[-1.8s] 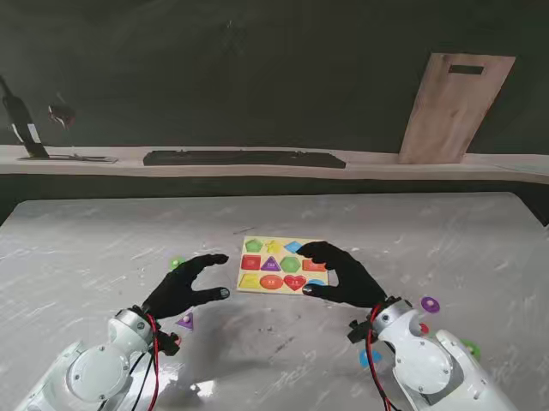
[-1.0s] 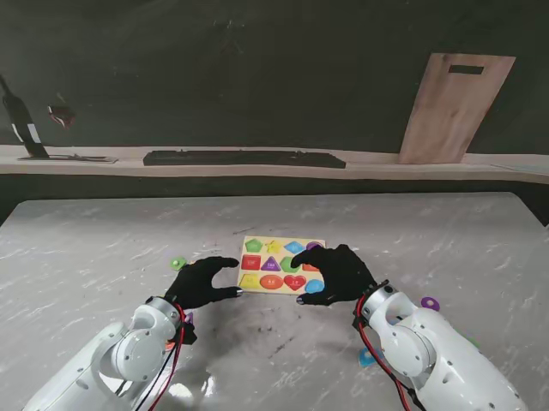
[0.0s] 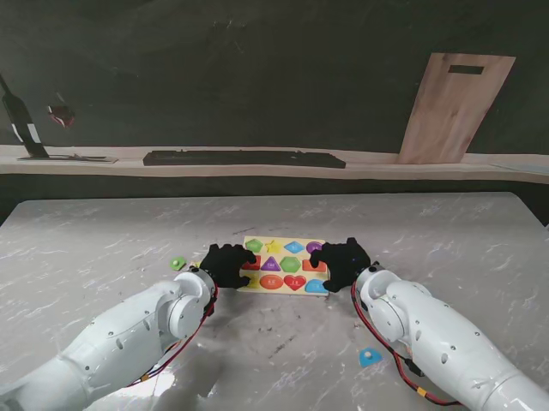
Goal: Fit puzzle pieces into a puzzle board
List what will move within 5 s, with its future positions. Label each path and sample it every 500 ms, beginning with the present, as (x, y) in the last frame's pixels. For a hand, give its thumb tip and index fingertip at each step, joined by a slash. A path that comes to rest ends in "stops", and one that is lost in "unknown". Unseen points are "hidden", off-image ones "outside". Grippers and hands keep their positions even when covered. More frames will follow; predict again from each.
wooden shape puzzle board: (283, 265) (283, 265) (280, 270) (277, 276) (275, 283) (274, 290) (272, 302) (274, 308) stops
left hand: (249, 281)/(255, 260) (250, 282)/(256, 265) (241, 293)/(255, 272) (238, 302)/(252, 280) (235, 310)/(248, 288) (235, 317)/(246, 296) (237, 326)/(246, 305) (237, 329)/(246, 308) (237, 328)/(244, 308) (239, 326)/(242, 308) (241, 311)/(241, 287)
right hand: (325, 285)/(313, 264) (316, 286)/(310, 269) (309, 293)/(303, 278) (303, 303)/(298, 291) (298, 314)/(293, 303) (296, 324)/(291, 314) (298, 335)/(292, 326) (298, 344)/(291, 334) (298, 346)/(290, 336) (296, 344)/(289, 335) (300, 333)/(291, 319)

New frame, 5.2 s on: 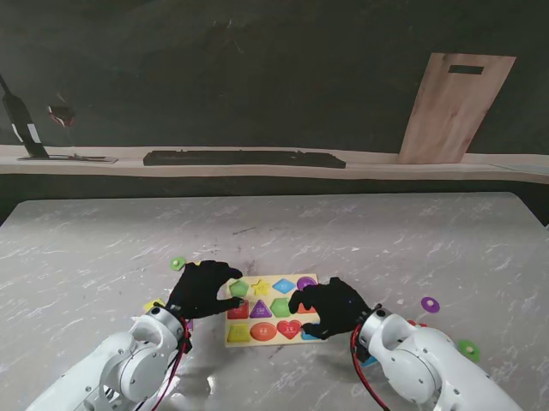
blue semicircle piece: (370, 357) (370, 357) (370, 357) (370, 357) (370, 357) (369, 357) (369, 356) (369, 356) (356, 334) (329, 318) (317, 331)
left hand: (242, 302)/(241, 275) (240, 294)/(234, 267) (247, 299)/(244, 271) (246, 294)/(241, 266) (237, 290)/(232, 260) (234, 289)/(228, 257) (233, 287)/(225, 256) stops
right hand: (303, 328)/(293, 310) (358, 340)/(340, 317) (377, 355)/(359, 338) (375, 359)/(361, 343) (373, 360)/(363, 346) (371, 358)/(363, 347) (369, 355)/(364, 348) (367, 354)/(364, 348) (356, 333)/(352, 327) (331, 318)/(328, 310) (319, 327)/(316, 319)

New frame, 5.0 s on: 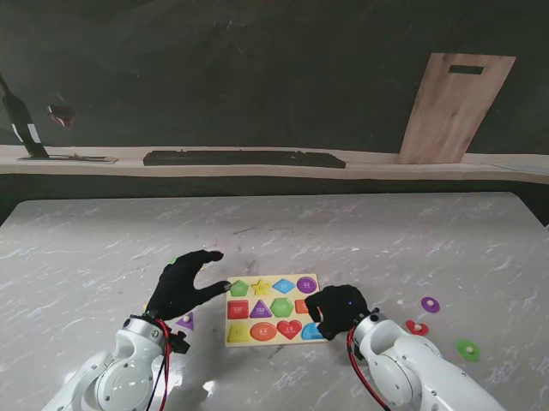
right hand: (319, 327)/(316, 319) (313, 330)/(310, 323) (313, 331)/(311, 323) (314, 333)/(311, 325) (313, 335)/(311, 317) (331, 325)/(327, 300) (372, 326)/(367, 305) (383, 330)/(376, 311) (395, 333)/(384, 318) (394, 332)/(386, 320) (392, 331)/(387, 325)

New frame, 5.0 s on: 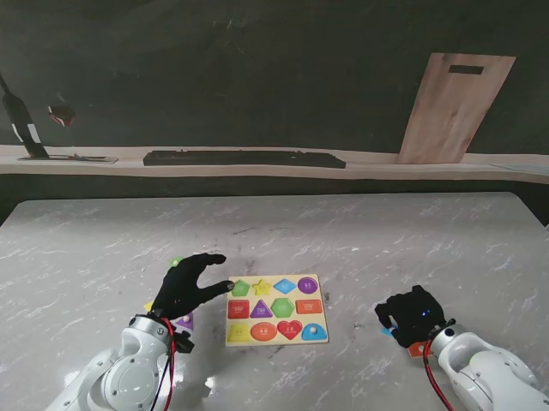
blue diamond piece: (391, 329) (392, 329) (391, 327) (380, 318) (346, 297) (317, 286) (300, 286) (284, 285) stops
right hand: (392, 331)/(387, 325) (391, 331)/(388, 326) (390, 329)/(387, 324) (380, 319)/(376, 313) (346, 298)/(343, 292) (317, 287)/(313, 281) (301, 285)/(298, 279) (287, 283)/(282, 277) (284, 286)/(280, 280) stops

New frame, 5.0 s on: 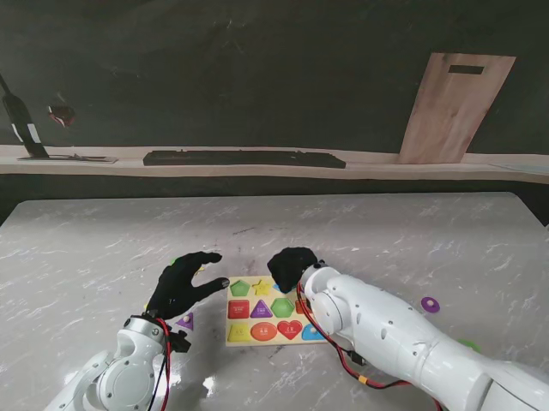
red heart piece: hidden hidden hidden hidden (417, 329) (417, 329) (417, 329) (417, 329) (417, 329) (418, 328) (410, 319)
right hand: (283, 289)/(279, 283) (283, 290)/(278, 283) (282, 286)/(279, 273) (314, 289)/(311, 270) (379, 317)/(374, 297) (413, 325)/(414, 308) (417, 328)/(421, 314) (415, 331)/(420, 319) (416, 331)/(419, 322) (417, 329)/(417, 321) (410, 320)/(408, 312)

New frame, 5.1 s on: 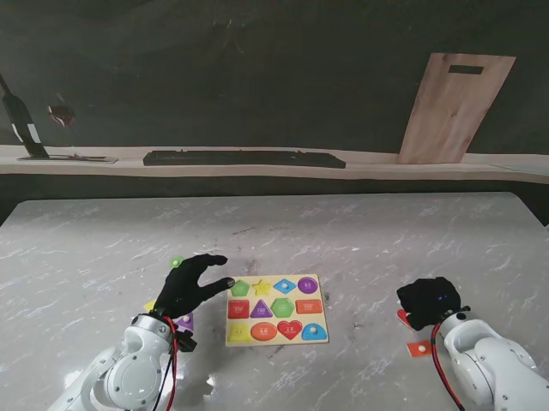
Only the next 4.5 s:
red heart piece: (408, 318) (374, 301) (326, 304) (299, 315) (290, 325) stops
right hand: (408, 319)/(407, 311) (375, 303)/(372, 295) (328, 305)/(326, 297) (301, 314)/(299, 306) (291, 324)/(289, 316) (290, 326)/(287, 318) (288, 328)/(286, 318) (287, 330)/(286, 314) (294, 317)/(296, 295) (353, 331)/(345, 309)

